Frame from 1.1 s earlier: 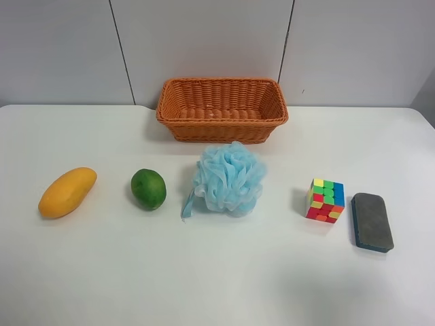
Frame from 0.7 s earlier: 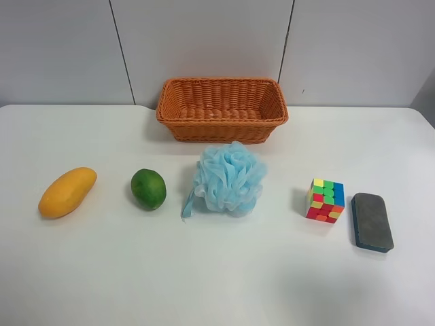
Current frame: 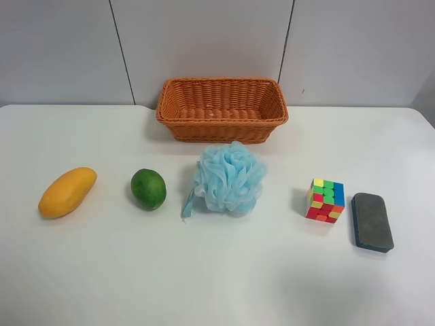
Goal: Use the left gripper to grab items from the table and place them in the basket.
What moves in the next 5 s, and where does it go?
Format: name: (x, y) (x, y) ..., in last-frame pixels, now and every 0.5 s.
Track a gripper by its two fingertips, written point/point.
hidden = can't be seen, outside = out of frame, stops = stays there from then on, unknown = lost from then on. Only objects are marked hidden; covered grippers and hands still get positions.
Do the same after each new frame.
green lime: (148, 189) (148, 189) (148, 189) (148, 189) (148, 189) (144, 189) (140, 173) (139, 116) (177, 74) (195, 82) (206, 106)
black gripper: outside (2, 107)/(82, 107) (92, 160)/(155, 151) (115, 179)/(173, 166) (121, 194)/(175, 183) (126, 196)/(164, 190) (121, 179)/(161, 173) (120, 125)/(162, 116) (162, 78)/(198, 73) (181, 83)/(212, 83) (192, 103)/(220, 108)

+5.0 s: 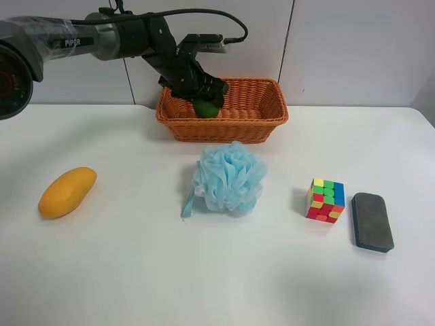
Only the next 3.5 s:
green lime: (206, 106) (212, 105) (216, 107) (213, 108) stops
black gripper: (192, 103)/(220, 108) (174, 88)/(215, 94) (135, 52)/(183, 55) (94, 18)/(148, 24) outside outside outside outside

